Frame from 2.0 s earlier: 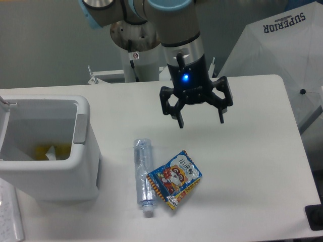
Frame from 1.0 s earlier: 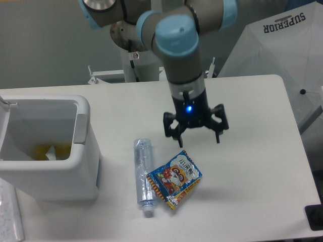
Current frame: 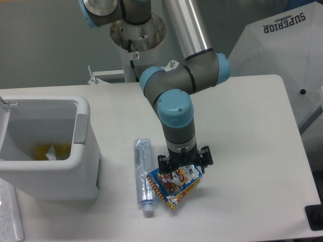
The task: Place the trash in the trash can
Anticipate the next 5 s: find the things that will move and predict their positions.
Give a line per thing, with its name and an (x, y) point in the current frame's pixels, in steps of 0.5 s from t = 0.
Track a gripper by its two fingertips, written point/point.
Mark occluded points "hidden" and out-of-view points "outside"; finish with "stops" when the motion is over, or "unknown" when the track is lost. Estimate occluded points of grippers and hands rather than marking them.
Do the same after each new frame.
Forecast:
blue snack wrapper: (175, 179) (175, 179) (175, 179) (175, 179) (175, 179) (175, 179) (175, 179) (177, 183) (183, 184) (190, 185) (196, 185)
gripper: (202, 171)/(173, 177) (210, 165)/(184, 158) (207, 160)/(182, 152) (201, 158)/(179, 147) (195, 162)/(175, 148) (192, 166)/(173, 152) (193, 170)/(173, 157) (191, 170)/(178, 161) (188, 168)/(188, 168) (195, 170)/(195, 170) (194, 173)/(194, 173)

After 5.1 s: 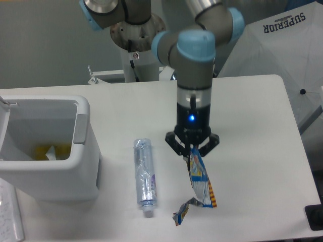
blue snack wrapper: (198, 185) (148, 151) (67, 122) (28, 104) (31, 120) (47, 153) (50, 160) stops
gripper: (191, 170)/(191, 170) (152, 138)/(152, 138) (76, 117)/(76, 117) (44, 113)/(43, 113) (46, 120)/(39, 116) (53, 121)/(32, 108) (130, 119)/(90, 113) (193, 150)/(159, 152) (197, 186)/(166, 189) (176, 206)/(146, 209) (173, 214)/(143, 217)

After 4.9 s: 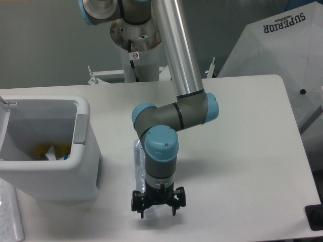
clear plastic bottle: (145, 175) (145, 175) (145, 175) (145, 175) (147, 175) (148, 175) (160, 167) (175, 158) (189, 149) (137, 128) (81, 113)
gripper: (173, 215)/(144, 217) (168, 213)/(139, 215) (166, 213)/(138, 215) (164, 213)/(141, 215) (162, 213)/(144, 215) (158, 214)/(146, 215) (157, 216)/(149, 216) (186, 219)/(178, 220) (224, 183)/(213, 186) (187, 126)/(173, 129) (76, 142)/(61, 141)

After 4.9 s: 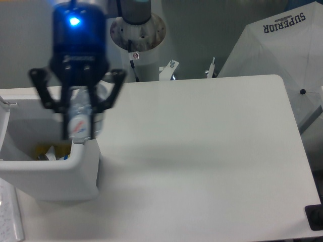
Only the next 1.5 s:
clear plastic bottle: (85, 112) (50, 121) (32, 133) (44, 150)
gripper: (89, 137)/(73, 137) (20, 155)/(5, 153) (6, 168)/outside (53, 153)/(5, 147)

